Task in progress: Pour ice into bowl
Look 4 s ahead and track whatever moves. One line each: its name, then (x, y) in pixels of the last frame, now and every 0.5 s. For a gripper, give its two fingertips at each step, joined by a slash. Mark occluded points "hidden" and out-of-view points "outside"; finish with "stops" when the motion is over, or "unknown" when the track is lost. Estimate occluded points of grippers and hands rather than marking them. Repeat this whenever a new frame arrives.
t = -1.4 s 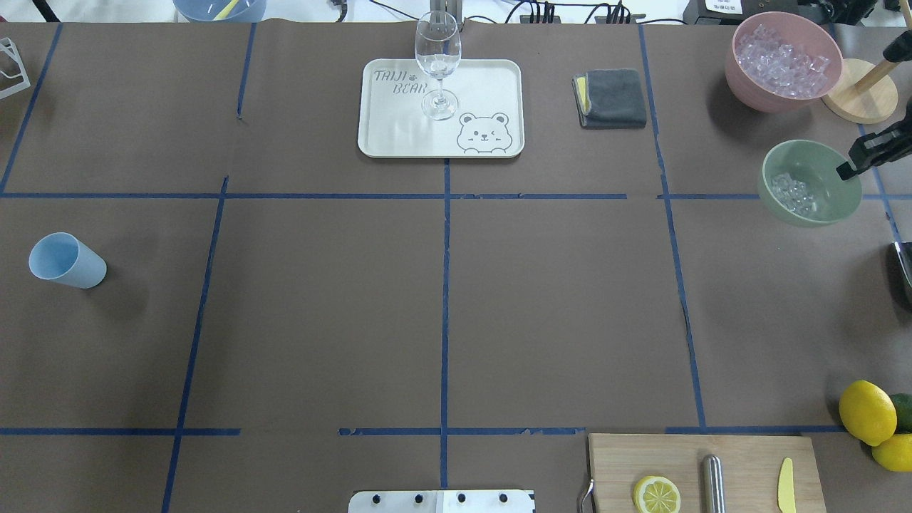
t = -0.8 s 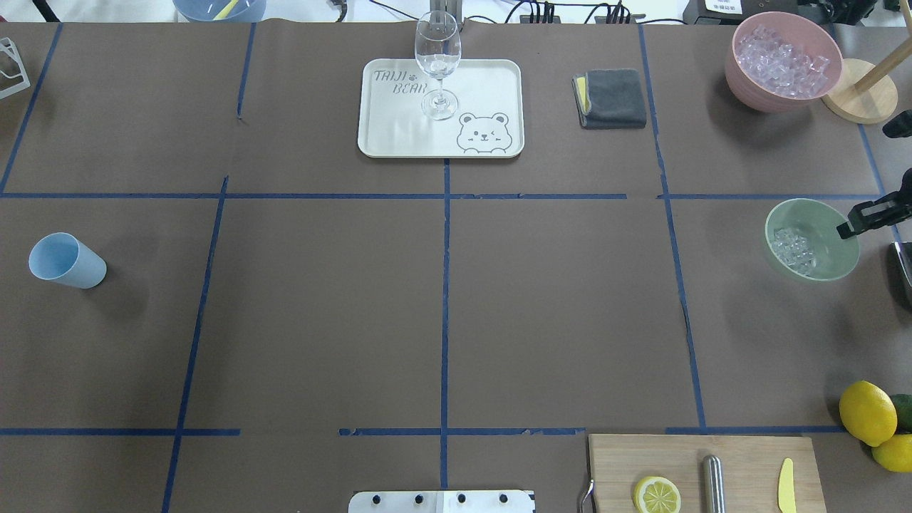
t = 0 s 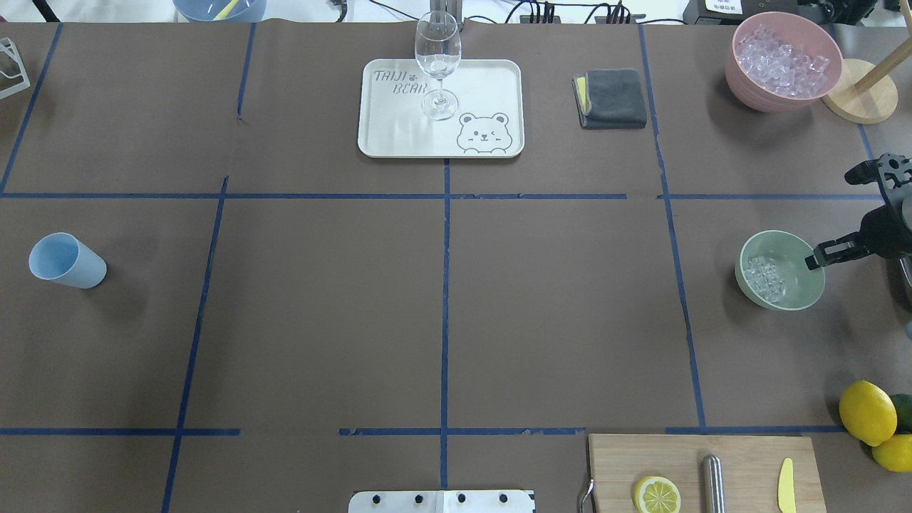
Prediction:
robot's right gripper: (807, 264)/(810, 264) (806, 247)/(842, 239) outside outside outside outside outside outside outside

